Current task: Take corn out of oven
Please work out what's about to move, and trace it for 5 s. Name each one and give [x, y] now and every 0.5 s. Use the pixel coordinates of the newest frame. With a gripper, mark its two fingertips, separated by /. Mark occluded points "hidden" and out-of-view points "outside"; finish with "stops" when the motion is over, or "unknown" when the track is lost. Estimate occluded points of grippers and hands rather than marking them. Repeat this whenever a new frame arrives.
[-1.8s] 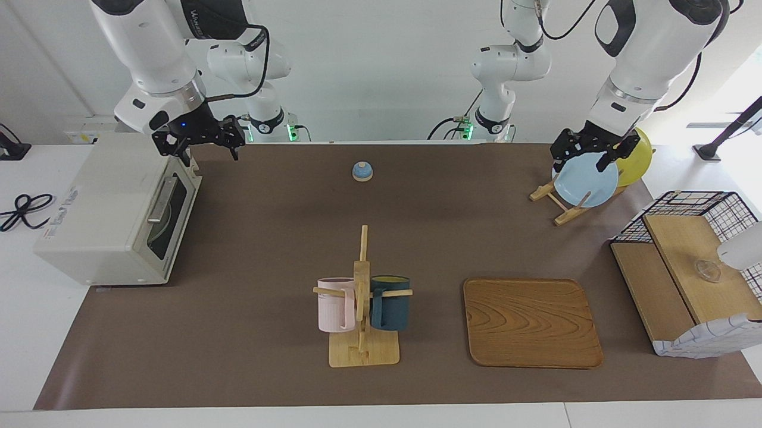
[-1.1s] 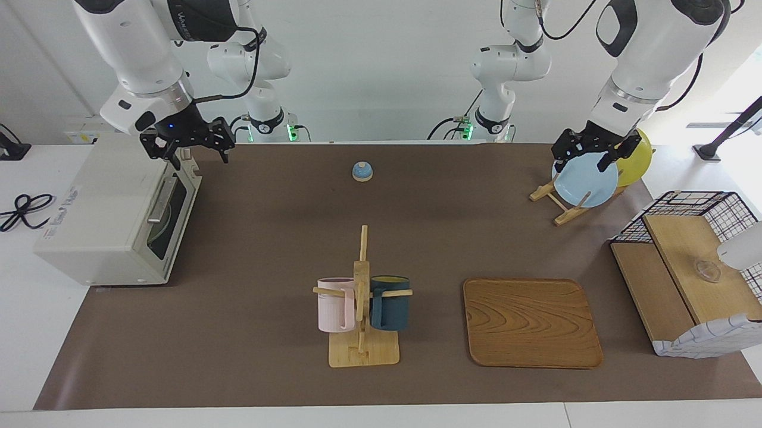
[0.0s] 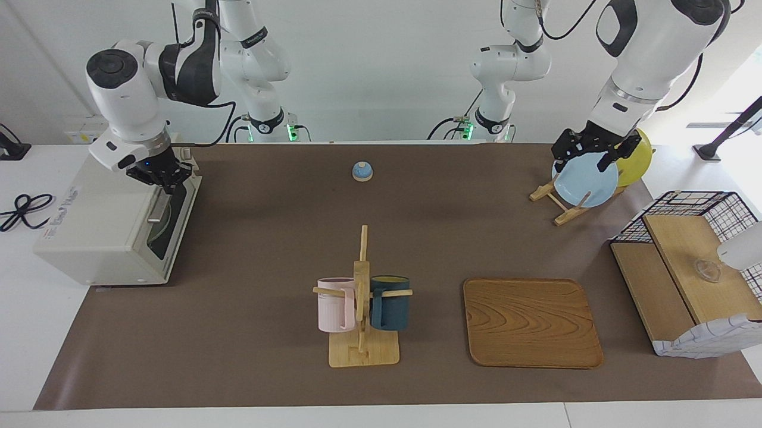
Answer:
toaster oven door: [168, 219] [168, 219] [168, 219] [177, 219] [189, 220] [203, 228] [209, 234] stops
green plate: hidden hidden hidden [148, 218] [153, 218] [162, 220] [166, 221] stops
yellow corn cob: hidden hidden hidden [145, 216] [150, 216] [162, 217] [169, 219] stops
robot's right gripper: [169, 191]/[169, 191] [166, 194]/[166, 194] [168, 195]/[168, 195] [191, 199]/[192, 199] [220, 212]/[220, 212] [238, 229]/[238, 229] [243, 238]/[243, 238] [255, 235]/[255, 235] [216, 217]/[235, 218] [193, 213]/[214, 214] [192, 214]/[211, 213]

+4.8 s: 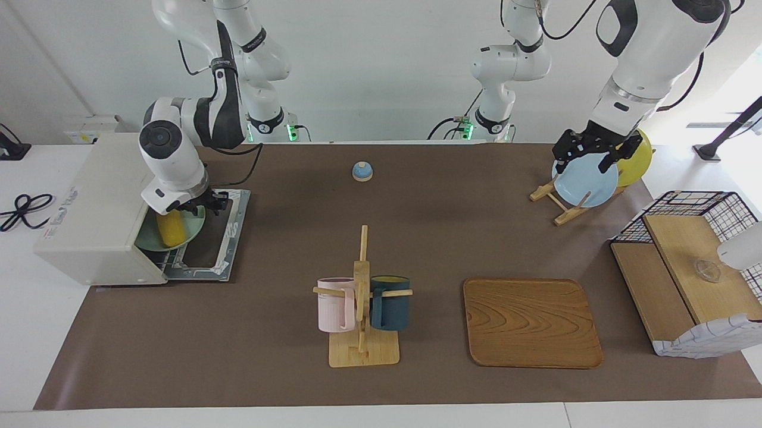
green plate: [170, 221] [171, 221] [173, 221] [204, 212] [278, 196] [342, 207] [366, 224] stops
yellow corn cob: [171, 219] [172, 219] [173, 220] [201, 211] [272, 195] [336, 206] [360, 223] [366, 224] stops
robot's left gripper: [562, 171]/[602, 169] [561, 171]/[601, 169] [560, 171]/[600, 170] [559, 171]/[600, 170] [559, 172]/[599, 170] [555, 175]/[594, 174] [557, 178]/[596, 177] [558, 180]/[597, 179] [555, 181]/[595, 180] [505, 187]/[543, 191] [424, 204]/[459, 207]
robot's right gripper: [195, 213]/[215, 213] [191, 213]/[207, 212] [206, 213]/[208, 213] [250, 192]/[251, 192] [309, 186]/[310, 186] [384, 212]/[385, 213] [397, 226]/[398, 226] [402, 227]/[412, 229] [382, 218]/[393, 219] [318, 179]/[333, 181] [281, 194]/[283, 194]

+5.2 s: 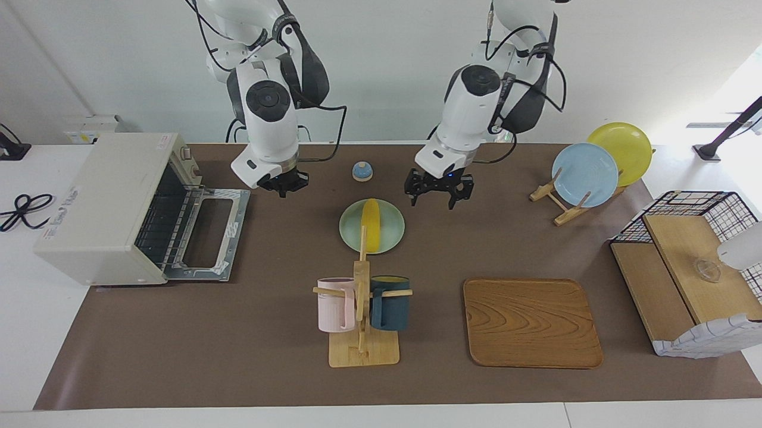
toaster oven door: [210, 234] [210, 234] [210, 234] [210, 234] [208, 233] [193, 225] [170, 219] stops
yellow corn cob: [370, 225] [370, 225] [370, 225] [370, 225] [371, 226] [398, 232] [473, 259] [527, 307] [536, 322] [533, 329] [530, 328]
robot's left gripper: [396, 209]/[429, 212] [359, 219]/[390, 224] [351, 222]/[381, 228] [354, 227]/[384, 231] [360, 230]/[378, 232] [390, 229]/[410, 229] [472, 262]/[492, 260] [523, 317]/[542, 314] [526, 331]/[545, 328] [524, 335]/[547, 333] [540, 319]/[575, 315]
robot's right gripper: [281, 199]/[281, 199] [258, 205]/[258, 205] [248, 207]/[249, 207] [248, 210]/[249, 210] [246, 207]/[247, 207] [211, 186]/[212, 186] [171, 175]/[171, 175] [173, 171]/[173, 171] [210, 168]/[211, 168] [221, 168]/[231, 167] [197, 164]/[238, 161]

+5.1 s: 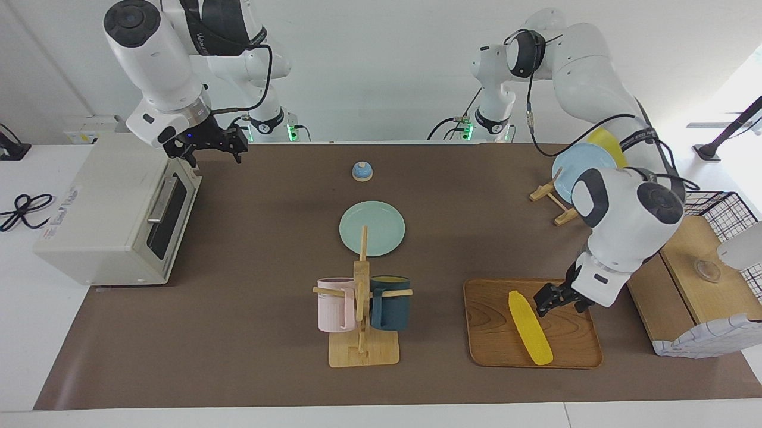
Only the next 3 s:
robot's left gripper: [544, 314]/[579, 310] [571, 249]/[608, 244] [571, 181]/[609, 179] [552, 166]/[589, 165] [554, 164]/[593, 163] stops
robot's right gripper: [195, 164]/[237, 161] [191, 169]/[233, 166] [176, 166]/[218, 164] stops

